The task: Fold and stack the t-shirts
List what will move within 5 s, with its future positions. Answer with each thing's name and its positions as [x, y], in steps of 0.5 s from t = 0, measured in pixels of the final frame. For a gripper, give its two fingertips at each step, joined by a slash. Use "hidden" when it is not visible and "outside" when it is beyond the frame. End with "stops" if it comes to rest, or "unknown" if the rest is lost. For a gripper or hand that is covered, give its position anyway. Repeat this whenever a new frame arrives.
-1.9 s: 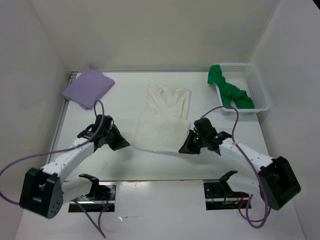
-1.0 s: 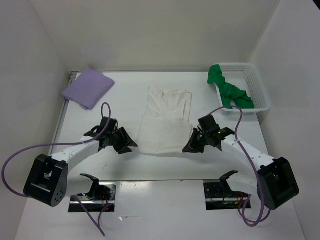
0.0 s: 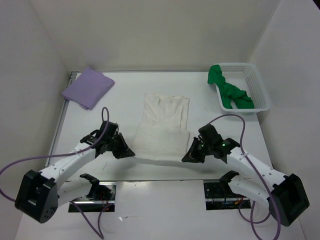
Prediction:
cream t-shirt: [162, 129] [164, 119] [165, 113] [166, 110] [165, 110] [162, 112] [162, 112] [166, 112] [159, 104] [119, 93] [90, 85]
robot's left gripper: [134, 154]/[134, 154] [142, 115]/[142, 115] [145, 92]/[145, 92] [139, 85]/[143, 81] [151, 115]/[155, 113] [142, 118]/[150, 112] [135, 116]/[144, 110] [152, 109]/[156, 107] [156, 78]/[156, 78] [74, 95]/[77, 85] [82, 101]/[88, 88]
robot's right gripper: [183, 160]/[183, 160] [190, 120]/[190, 120] [190, 97]/[190, 97] [188, 89]/[191, 92] [172, 116]/[172, 116] [175, 123]/[175, 123] [176, 110]/[180, 112] [182, 111]/[186, 114] [183, 115]/[187, 118] [182, 117]/[187, 120] [185, 121]/[185, 121]

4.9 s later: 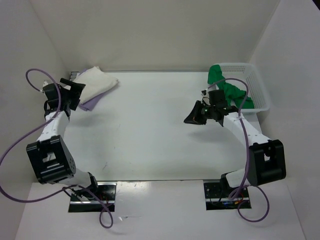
green t-shirt: [229, 90] [229, 90] [229, 90] [230, 89] [230, 88] [224, 92] [182, 119] [160, 136] [163, 139] stops
robot's left gripper: [79, 99]/[84, 85] [131, 114]/[140, 109] [156, 132]/[157, 132] [152, 134]/[162, 133] [152, 135]/[162, 134] [153, 124]/[163, 120] [130, 115]/[138, 107] [112, 117]/[121, 108] [116, 132]/[126, 124] [123, 127]/[130, 121] [127, 123]/[127, 123]
robot's right gripper: [185, 121]/[185, 121] [202, 89]/[203, 89] [238, 90]/[240, 92] [230, 91]/[232, 96] [226, 96]/[226, 96] [230, 56]/[230, 56] [191, 38]/[191, 38] [198, 107]/[198, 107] [196, 111]/[201, 115] [178, 120]/[188, 123] [182, 119]/[193, 122]

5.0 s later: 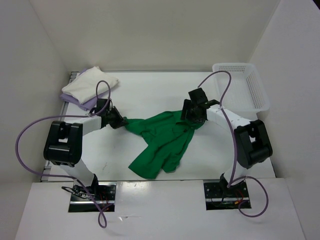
green t-shirt: [163, 139] [157, 129] [145, 86] [126, 95] [138, 109] [144, 113] [143, 113] [143, 113] [148, 114] [162, 117] [164, 121]
robot's left gripper: [127, 123]/[127, 123] [127, 104]/[127, 104] [74, 49]/[74, 49] [59, 33]/[59, 33] [102, 90]/[102, 90] [102, 86]/[112, 77] [109, 127]/[111, 126] [110, 148]/[118, 139] [114, 147]/[115, 144] [111, 137]/[111, 137] [109, 137]/[113, 133]
robot's right gripper: [182, 119]/[193, 122] [182, 109]/[182, 109] [188, 63]/[188, 63] [191, 64]/[191, 64] [182, 64]/[182, 64] [179, 65]/[183, 68] [183, 113]/[187, 115] [184, 113]/[188, 115] [191, 102]/[191, 102] [202, 76]/[202, 76] [192, 103]/[192, 103]

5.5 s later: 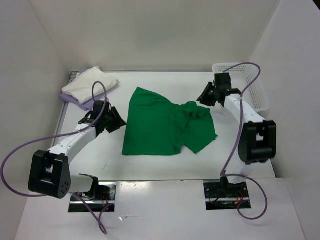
green t-shirt: [165, 125] [165, 125] [163, 122] [160, 111] [160, 110] [160, 110] [158, 110] [156, 109] stops
robot's left gripper: [120, 127]/[126, 124] [145, 127]/[148, 127] [134, 114]/[136, 113] [130, 99]/[132, 98] [115, 133]/[123, 126] [120, 146]/[123, 140] [123, 141]/[124, 139] [113, 126]/[113, 126] [106, 127]/[106, 127] stops
robot's right gripper: [198, 101]/[200, 102] [200, 118]/[200, 118] [186, 120]/[186, 120] [179, 100]/[179, 100] [185, 100]/[188, 102] [187, 110]/[190, 112] [188, 112]/[190, 114] [200, 115]/[204, 118] [202, 122]/[205, 125] [203, 120]/[205, 122] [204, 119]/[204, 119]

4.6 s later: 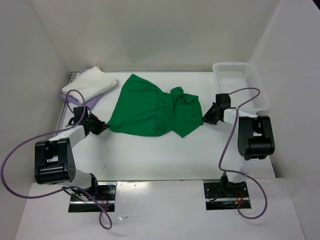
green t-shirt: [155, 109] [155, 109] [163, 101] [171, 81] [168, 89] [155, 72] [156, 73] [158, 99] [161, 112] [162, 111] [161, 106]
robot's left gripper: [108, 126]/[108, 126] [108, 127]/[108, 127] [108, 103]/[108, 103] [70, 38]/[70, 38] [93, 69]/[93, 69] [95, 49]/[95, 49] [91, 66]/[91, 66] [104, 124]/[104, 124] [106, 134]/[106, 134] [105, 122]/[105, 122] [106, 118]/[106, 118]
robot's right gripper: [203, 119]/[204, 120] [204, 119]/[204, 119] [213, 91]/[213, 91] [268, 27]/[268, 27] [208, 25]/[208, 25] [205, 28]/[205, 28] [214, 64]/[214, 64] [206, 126]/[206, 126] [206, 142]/[206, 142] [206, 130]/[206, 130] [208, 107]/[208, 107]

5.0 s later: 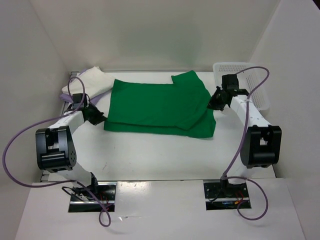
green t-shirt: [161, 106] [161, 104] [161, 104] [162, 104] [162, 104] [159, 107] [156, 112] [157, 116] [158, 119] stops
robot's left gripper: [106, 118]/[106, 118] [108, 114]/[108, 114] [111, 107]/[111, 107] [99, 112]/[104, 106] [106, 127]/[109, 123] [106, 128]/[106, 128] [101, 137]/[101, 137] [99, 139]/[99, 139] [98, 148]/[104, 136] [101, 128]/[103, 126] [102, 126]/[107, 123]
robot's right gripper: [208, 107]/[208, 107] [205, 96]/[205, 96] [207, 96]/[207, 96] [205, 90]/[207, 91] [206, 108]/[206, 108] [206, 123]/[210, 127] [206, 132]/[209, 135] [213, 133]/[213, 133] [212, 133]/[217, 141] [196, 124]/[196, 124] [186, 130]/[191, 132]

